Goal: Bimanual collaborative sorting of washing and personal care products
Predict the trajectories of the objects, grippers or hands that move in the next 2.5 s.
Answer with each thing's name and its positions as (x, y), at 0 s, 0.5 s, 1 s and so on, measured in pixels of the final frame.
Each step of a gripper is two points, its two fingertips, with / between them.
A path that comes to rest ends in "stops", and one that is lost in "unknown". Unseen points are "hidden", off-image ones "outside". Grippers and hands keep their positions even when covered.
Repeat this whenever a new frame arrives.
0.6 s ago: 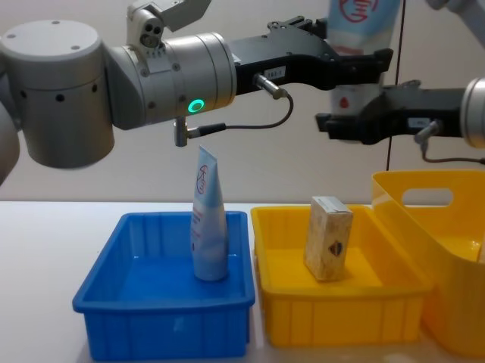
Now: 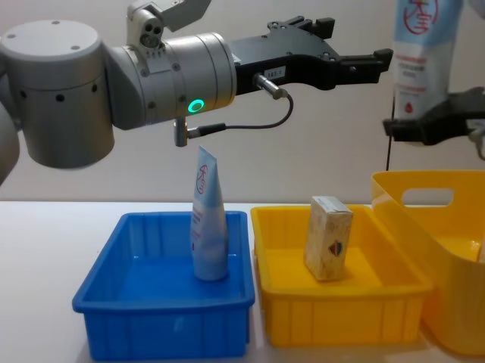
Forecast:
blue and white cleanser tube: (423, 56) (446, 74) (452, 87) (461, 95) (465, 97) (462, 118)
right gripper: (394, 132)/(385, 127) (425, 146)/(417, 144) (433, 154)/(428, 151) (442, 161)/(441, 158) (446, 162)/(446, 159) (446, 162)/(454, 157)

